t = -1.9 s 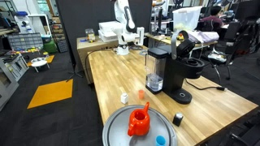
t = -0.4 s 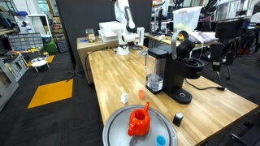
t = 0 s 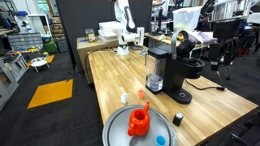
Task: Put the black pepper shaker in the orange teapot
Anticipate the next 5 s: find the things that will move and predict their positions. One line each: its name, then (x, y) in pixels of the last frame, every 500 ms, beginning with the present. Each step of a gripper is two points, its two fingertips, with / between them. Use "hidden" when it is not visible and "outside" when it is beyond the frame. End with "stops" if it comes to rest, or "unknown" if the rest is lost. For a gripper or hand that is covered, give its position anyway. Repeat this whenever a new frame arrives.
gripper: (225, 65)/(215, 70) (211, 76)/(201, 83) (204, 86)/(193, 94) (203, 86)/(193, 94) (199, 91)/(187, 99) (197, 101)/(184, 108) (193, 100)/(180, 106) (188, 104)/(175, 109) (192, 111)/(180, 117) (193, 114)/(180, 121) (192, 114)/(180, 120)

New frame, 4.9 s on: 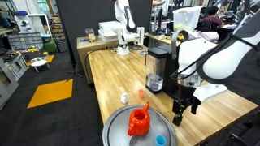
black pepper shaker: (178, 119) (178, 119) (178, 119) (178, 119) (178, 119) (178, 119) (178, 118) (179, 111) (180, 109) (180, 108) (176, 106)
gripper: (193, 114)/(180, 120) (189, 114)/(177, 121) (183, 115)/(172, 122) (184, 113)/(173, 119) (183, 116)/(175, 121) (182, 118)/(177, 121) (182, 117)/(177, 120) (183, 109)/(178, 113) (185, 105)/(181, 108) stops

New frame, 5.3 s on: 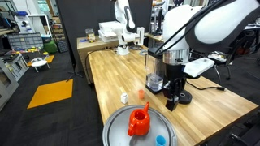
black pepper shaker: (172, 103) (158, 102) (152, 102) (152, 103) (147, 106) (142, 109) (143, 109) (142, 109) (141, 112) stops
gripper: (176, 101)/(172, 104) (161, 100)/(156, 104) (156, 100)/(152, 103) (156, 100)/(152, 103) (150, 102)/(145, 106) (146, 106)/(141, 111) (147, 106)/(143, 110) (145, 106)/(141, 111) (144, 108)/(140, 113) stops

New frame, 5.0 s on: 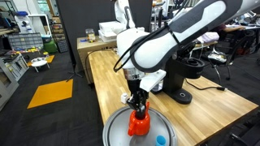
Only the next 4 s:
black pepper shaker: (141, 113) (142, 115) (143, 118) (142, 121) stops
gripper: (144, 109)/(140, 114) (145, 111)/(141, 116) (145, 114)/(142, 118) (146, 111)/(139, 119) (146, 106)/(137, 117) (156, 96)/(145, 108) (186, 102)/(175, 114) (217, 103)/(203, 111) (226, 104)/(211, 110)

